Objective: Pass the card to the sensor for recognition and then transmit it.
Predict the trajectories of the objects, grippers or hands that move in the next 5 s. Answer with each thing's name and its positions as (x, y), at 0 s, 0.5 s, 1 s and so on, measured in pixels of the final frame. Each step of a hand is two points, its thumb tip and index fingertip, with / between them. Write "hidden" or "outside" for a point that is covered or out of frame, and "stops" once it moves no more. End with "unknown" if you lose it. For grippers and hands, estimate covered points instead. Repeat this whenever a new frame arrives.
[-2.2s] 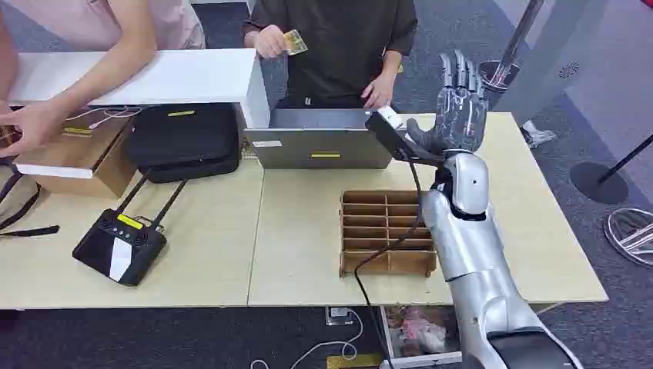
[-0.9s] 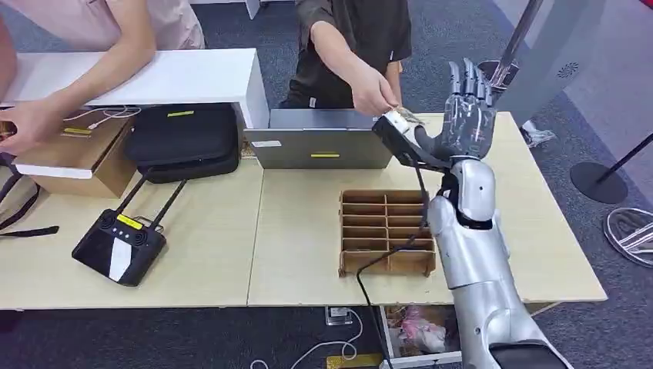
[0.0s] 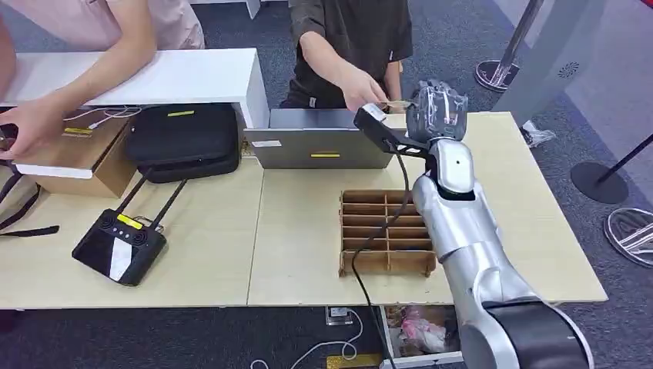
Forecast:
yellow printed card: (397, 104) (399, 103) (400, 104) (404, 105) (415, 101) (423, 98) (428, 97) (432, 97) (443, 99) (461, 113) (483, 145)
five-fingered robot hand: (410, 108)/(416, 97) (410, 107)/(416, 96) (411, 108)/(416, 97) (414, 106)/(420, 95) (425, 101)/(431, 90) (433, 98)/(438, 87) (439, 96)/(444, 86) (445, 96)/(449, 87) (459, 99)/(463, 89) (477, 114)/(481, 105) (498, 147)/(501, 139)
left hand of person in dark shirt: (382, 106)/(388, 102) (385, 105)/(391, 101) (387, 106)/(393, 102) (390, 108)/(396, 104) (399, 107)/(404, 101) (322, 61)/(320, 67) (262, 31)/(262, 46) (244, 28)/(252, 44) stops
right hand of person in pink shirt: (0, 119)/(0, 156) (0, 120)/(0, 157) (0, 120)/(0, 158) (0, 121)/(0, 159) (0, 119)/(0, 157) (0, 122)/(0, 158) (0, 121)/(0, 154) (0, 118)/(0, 148) (0, 120)/(0, 150) (0, 128)/(0, 157) (0, 133)/(0, 158)
left hand of person in pink shirt: (3, 130)/(6, 146) (3, 130)/(6, 146) outside outside outside outside (18, 140)/(8, 149) outside outside (4, 124)/(12, 142) (7, 122)/(18, 141)

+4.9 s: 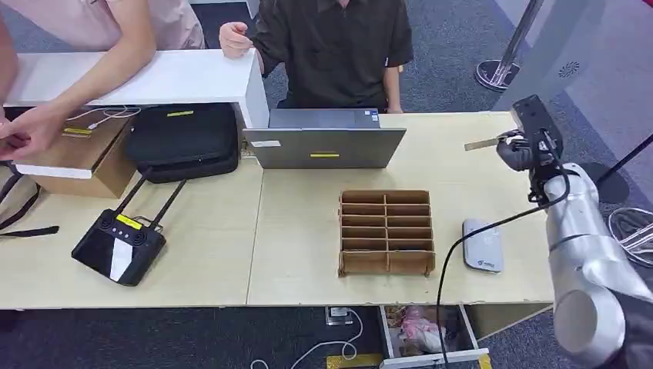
yellow printed card: (483, 144) (485, 150) (494, 189) (502, 220) (508, 238) (515, 255) (517, 265) (513, 264) (512, 258) (523, 233) (515, 223)
gray card reader: (483, 246) (483, 246) (483, 246) (482, 247) (481, 249) (479, 251) (476, 252) (471, 250) stops
stack of yellow cards: hidden (9, 147) (10, 145) (10, 144) (11, 145) (11, 145) (11, 145) (11, 143) (10, 139) (6, 132) (3, 127)
five-fingered robot hand: (498, 146)/(501, 138) (500, 151)/(503, 143) (509, 193)/(511, 185) (517, 225)/(519, 218) (523, 243)/(526, 235) (530, 261)/(533, 252) (532, 270)/(537, 262) (529, 269)/(534, 261) (529, 262)/(534, 255) (540, 239)/(545, 231) (531, 228)/(535, 220)
right hand of person in pink shirt: (0, 133)/(0, 157) (0, 134)/(2, 163) (0, 130)/(3, 163) (0, 129)/(3, 163) (0, 129)/(4, 164) (0, 130)/(6, 164) (0, 130)/(5, 163) (0, 129)/(2, 160) (0, 126)/(0, 157) (0, 118)/(0, 150) (0, 113)/(0, 145)

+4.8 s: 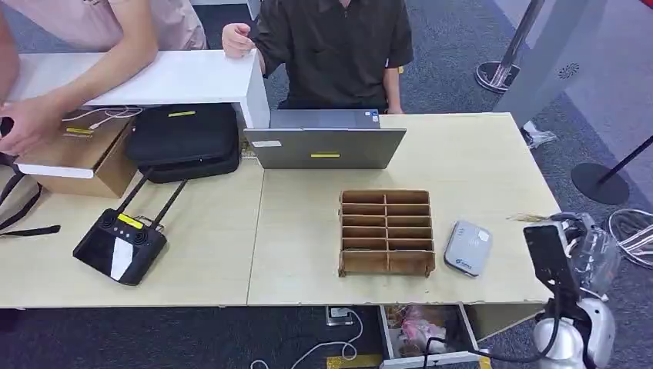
yellow printed card: (530, 218) (493, 229) (475, 234) (464, 240) (458, 244) (456, 250) (455, 251) (457, 248) (460, 224) (459, 213) (462, 221)
stack of yellow cards: (3, 127) hidden hidden hidden (3, 143) (8, 146) (11, 147) (13, 150) (5, 153) hidden hidden
five-fingered robot hand: (547, 225)/(551, 217) (508, 232)/(510, 224) (492, 236)/(496, 229) (482, 243)/(487, 234) (474, 246)/(479, 239) (469, 251)/(473, 243) (467, 252)/(471, 243) (469, 249)/(474, 241) (470, 229)/(471, 220) (467, 219)/(467, 210) (470, 227)/(471, 217)
right hand of person in pink shirt: (0, 113)/(0, 146) (0, 113)/(0, 143) (0, 121)/(0, 139) (0, 129)/(0, 142) (0, 137)/(7, 147) (2, 138)/(14, 150) (5, 137)/(14, 153) (5, 139)/(18, 157) (10, 145)/(16, 156) (0, 136)/(3, 149) (0, 115)/(0, 143)
left hand of person in pink shirt: outside outside outside outside outside outside (3, 136)/(2, 149) (3, 136)/(2, 150) outside outside (3, 117)/(7, 129)

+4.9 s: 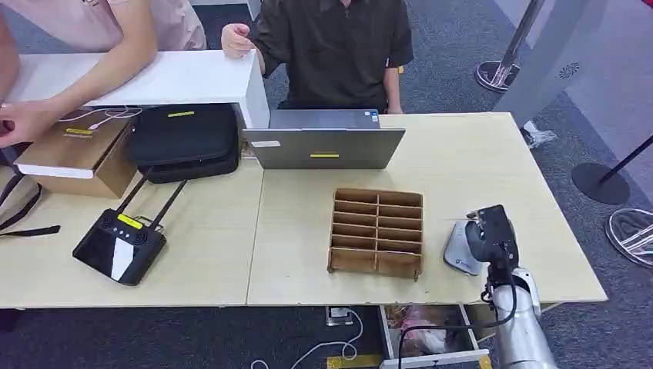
yellow printed card: (461, 219) (466, 230) (470, 240) (467, 243) (457, 253) (454, 257) (436, 272) (485, 267) (486, 263) (488, 259) (495, 259)
stack of yellow cards: hidden hidden hidden hidden hidden (55, 54) (146, 10) hidden hidden (251, 22) (229, 35)
five-fingered robot hand: (468, 224)/(469, 215) (477, 236)/(478, 226) (484, 245)/(485, 235) (482, 246)/(483, 237) (470, 251)/(474, 242) (464, 253)/(468, 244) (451, 270)/(455, 261) (498, 264)/(502, 255) (498, 260)/(502, 251) (498, 256)/(502, 246) (505, 255)/(509, 245)
left hand of person in dark shirt: (248, 30)/(254, 45) (248, 30)/(254, 45) (248, 30)/(254, 45) (248, 30)/(254, 45) (249, 30)/(254, 45) (249, 30)/(254, 45) (248, 30)/(254, 45) (248, 30)/(255, 46) (246, 23)/(254, 39) (245, 16)/(253, 31) (220, 28)/(222, 41)
right hand of person in pink shirt: (0, 115)/(0, 144) (0, 113)/(0, 142) (0, 112)/(0, 141) (0, 115)/(0, 143) (3, 94)/(5, 123) (54, 41)/(62, 68) (146, 3)/(153, 23) (211, 4)/(217, 12) (228, 7)/(233, 19) (245, 9)/(250, 26) (225, 9)/(230, 23)
left hand of person in pink shirt: (3, 117)/(7, 129) (3, 117)/(7, 129) (3, 117)/(8, 129) (3, 118)/(9, 130) (13, 92)/(12, 109) (66, 38)/(62, 62) (141, 7)/(154, 26) (112, 55)/(101, 64) (114, 60)/(105, 71) (115, 65)/(109, 77) (115, 67)/(110, 80)

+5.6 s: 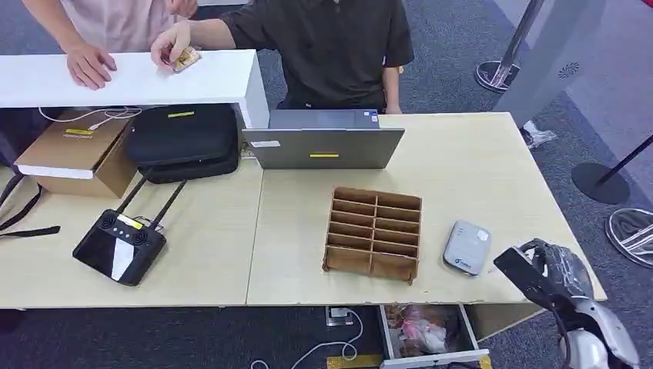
yellow printed card: (507, 262) (527, 190) (481, 155) (488, 156) (493, 162) (497, 176) (495, 202) (489, 233) (486, 253) stops
five-fingered robot hand: (519, 256)/(523, 247) (542, 188)/(543, 177) (498, 152)/(495, 141) (502, 149)/(497, 138) (504, 152)/(499, 143) (505, 165)/(497, 159) (500, 190)/(493, 186) (494, 222)/(487, 217) (492, 241)/(485, 235) stops
left hand of person in dark shirt: (173, 58)/(161, 65) (173, 64)/(164, 71) (173, 57)/(166, 68) (174, 56)/(167, 68) (174, 56)/(167, 68) (174, 56)/(167, 68) (174, 56)/(167, 68) (174, 56)/(167, 68) (172, 56)/(166, 68) (168, 52)/(163, 63) (251, 59)/(245, 74)
right hand of person in pink shirt: (170, 7)/(177, 13) (166, 31)/(174, 40) (163, 15)/(170, 26) (163, 6)/(170, 16) (163, 1)/(170, 9) outside outside outside outside outside outside
left hand of person in pink shirt: (115, 67)/(110, 80) (104, 54)/(102, 65) (56, 55)/(49, 63) (41, 37)/(37, 49) (31, 28)/(29, 41) (30, 33)/(26, 45) (30, 36)/(24, 48) outside outside outside outside

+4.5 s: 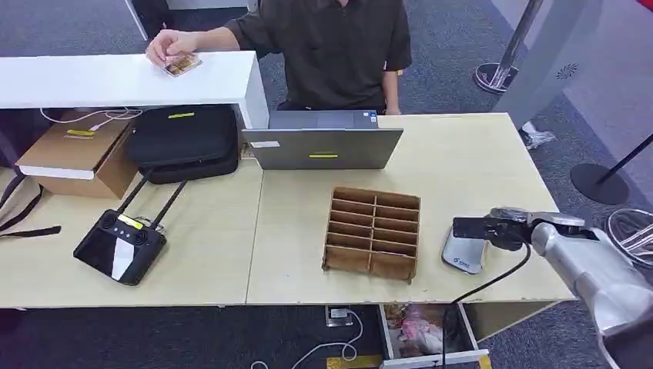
yellow printed card: (487, 252) (488, 252) (509, 186) (490, 126) (413, 90) (374, 80) (342, 72) (254, 58) (224, 54) (227, 57) (229, 59)
five-fingered robot hand: (493, 243)/(486, 236) (494, 244)/(488, 237) (518, 179)/(513, 169) (500, 120)/(496, 109) (425, 86)/(423, 75) (389, 78)/(387, 66) (393, 86)/(397, 64) (391, 108)/(411, 62) (443, 130)/(459, 70) (503, 167)/(510, 106) (507, 218)/(522, 161)
left hand of person in dark shirt: (168, 52)/(163, 63) (251, 59)/(245, 74) (268, 72)/(263, 84) (291, 78)/(285, 89) (324, 82)/(325, 94) (354, 84)/(363, 94) (331, 67)/(332, 75) (245, 53)/(240, 59) (231, 56)/(221, 67) (236, 63)/(226, 75) (242, 66)/(231, 76)

